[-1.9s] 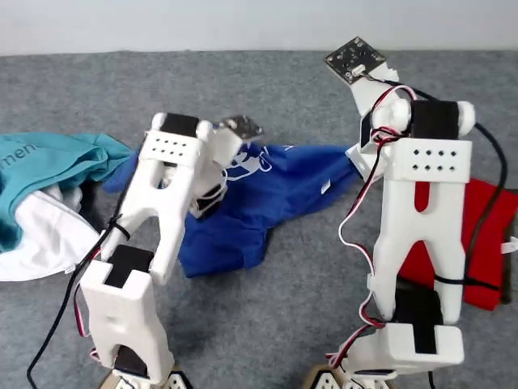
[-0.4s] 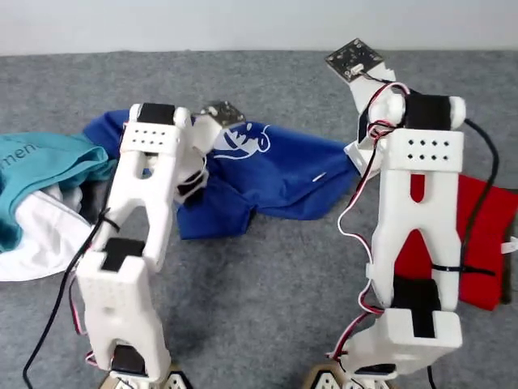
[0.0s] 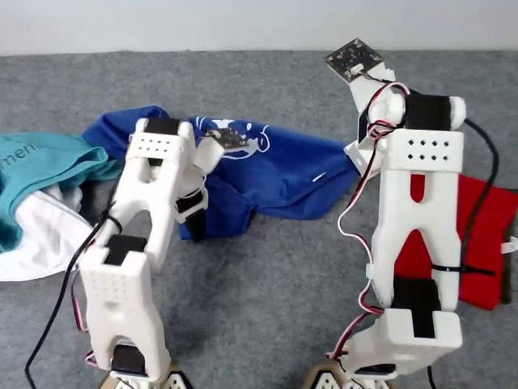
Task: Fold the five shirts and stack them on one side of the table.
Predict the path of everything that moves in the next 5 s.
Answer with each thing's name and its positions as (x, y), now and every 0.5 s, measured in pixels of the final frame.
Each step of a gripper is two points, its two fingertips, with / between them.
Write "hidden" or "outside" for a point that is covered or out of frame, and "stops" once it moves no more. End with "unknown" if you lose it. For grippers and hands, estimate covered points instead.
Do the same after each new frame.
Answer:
blue T-shirt: (225, 169) (225, 167) (223, 164) (232, 137) (232, 122) (219, 157) (216, 212) (231, 225) (236, 192) (234, 194) (227, 192)
left gripper: (197, 240)/(170, 228) (193, 232)/(176, 228) (162, 207)/(156, 203) (105, 132)/(98, 132) (45, 74)/(38, 76) (6, 72)/(0, 75) (40, 105)/(34, 107) (123, 113)/(117, 116) (134, 79)/(128, 80) (129, 73)/(123, 75) (132, 68)/(125, 70)
right gripper: (369, 168)/(375, 164) (369, 168)/(375, 164) (374, 162)/(380, 158) (411, 114)/(418, 110) (453, 73)/(460, 69) (477, 85)/(483, 78) (446, 132)/(452, 127) (390, 139)/(396, 135) (377, 87)/(383, 83) (377, 98)/(388, 94) (370, 105)/(379, 100)

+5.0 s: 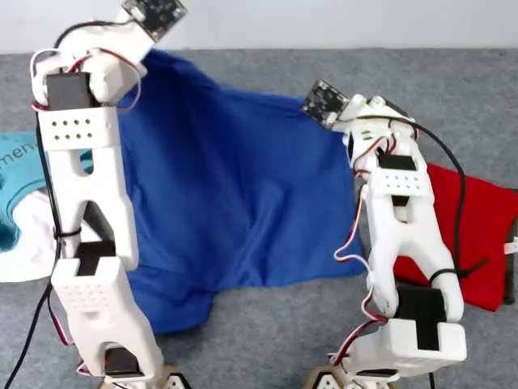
blue T-shirt: (227, 192) (223, 222) (224, 228) (225, 234) (226, 241) stops
left gripper: (132, 68)/(125, 70) (126, 133)/(120, 134) (125, 182)/(119, 181) (125, 230)/(118, 228) (124, 279)/(117, 276) (136, 256)/(125, 253) (149, 233)/(132, 231) (144, 225)/(126, 223) (135, 230)/(117, 228) (104, 239)/(86, 241) (84, 247)/(67, 251)
right gripper: (370, 105)/(379, 100) (364, 171)/(370, 166) (364, 199)/(369, 194) (363, 227)/(369, 223) (363, 255)/(368, 251) (354, 232)/(363, 227) (346, 208)/(358, 202) (347, 190)/(363, 185) (320, 198)/(339, 192) (314, 237)/(333, 229) (323, 273)/(338, 262)

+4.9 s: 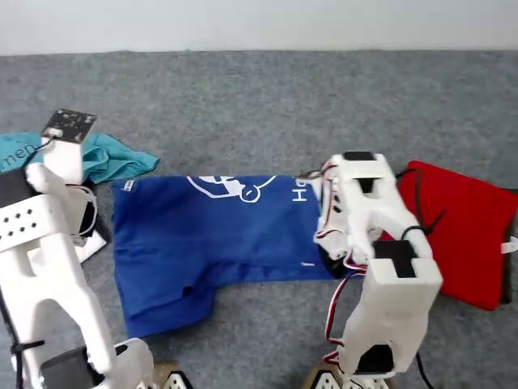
left gripper: (84, 245)/(68, 249) (82, 257)/(65, 261) (62, 271)/(46, 276) (63, 278)/(47, 281) (63, 278)/(47, 281) (63, 278)/(47, 281) (64, 278)/(48, 281) (105, 251)/(87, 254) (150, 207)/(135, 206) (141, 194)/(127, 194) (103, 184)/(87, 187)
right gripper: (336, 277)/(351, 267) (273, 254)/(285, 241) (201, 292)/(207, 274) (189, 305)/(194, 288) (186, 302)/(192, 286) (182, 319)/(189, 304) (194, 276)/(203, 261) (273, 205)/(289, 197) (318, 219)/(336, 214) (335, 217)/(353, 214) (299, 196)/(316, 190)

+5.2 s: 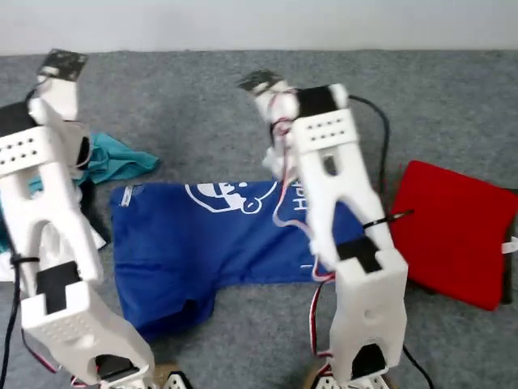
blue T-shirt: (224, 244) (224, 244) (224, 244) (224, 244) (224, 246) (227, 243) (232, 237) (237, 231) stops
left gripper: (87, 180)/(71, 184) (67, 188)/(51, 194) (70, 215)/(54, 221) (69, 228)/(53, 234) (57, 235)/(41, 240) (52, 238)/(36, 243) (52, 238)/(36, 243) (52, 238)/(36, 243) (53, 237)/(38, 242) (55, 236)/(40, 241) (57, 235)/(41, 240)
right gripper: (285, 188)/(302, 180) (220, 266)/(229, 249) (179, 316)/(184, 295) (165, 338)/(169, 315) (163, 334)/(166, 322) (166, 312)/(169, 305) (172, 278)/(176, 271) (179, 244)/(183, 238) (179, 235)/(185, 228) (176, 243)/(183, 233) (174, 247)/(182, 234)

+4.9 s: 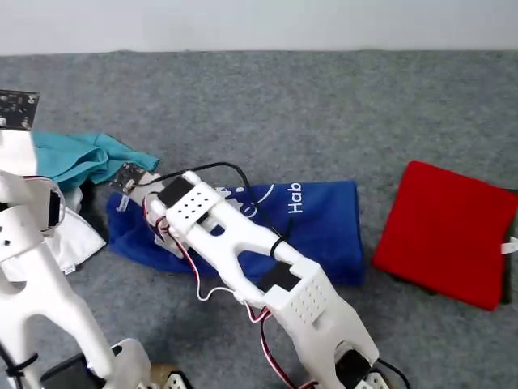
left gripper: (57, 235)/(41, 240) (57, 235)/(41, 240) (57, 235)/(41, 240) (64, 236)/(49, 240) (102, 239)/(85, 240) (139, 243)/(121, 241) (168, 246)/(148, 241) (179, 247)/(160, 242) (174, 247)/(155, 241) (159, 242)/(139, 238) (159, 242)/(139, 238)
right gripper: (174, 250)/(182, 237) (173, 236)/(182, 222) (171, 222)/(183, 208) (174, 208)/(187, 194) (193, 193)/(208, 181) (213, 178)/(229, 168) (247, 186)/(266, 177) (299, 224)/(323, 218) (323, 243)/(357, 241) (321, 235)/(359, 232) (321, 238)/(343, 235)

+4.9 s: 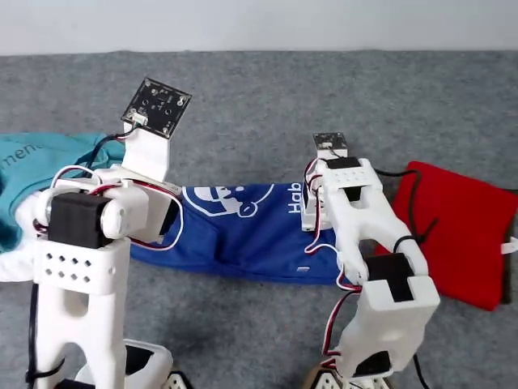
blue T-shirt: (239, 230) (239, 229) (269, 231) (259, 233) (234, 237) (223, 233) stops
left gripper: (159, 242)/(139, 238) (159, 242)/(139, 238) (159, 242)/(139, 238) (147, 246)/(128, 242) (69, 263)/(51, 268) (46, 270)/(28, 277) stops
right gripper: (319, 238)/(344, 236) (327, 235)/(337, 233) (360, 227)/(368, 225) (311, 227)/(317, 224) (236, 237)/(242, 232) (189, 218)/(194, 212) (203, 221)/(211, 214) (230, 232)/(242, 223) (226, 235)/(239, 225) (173, 228)/(185, 215) (201, 240)/(214, 228)

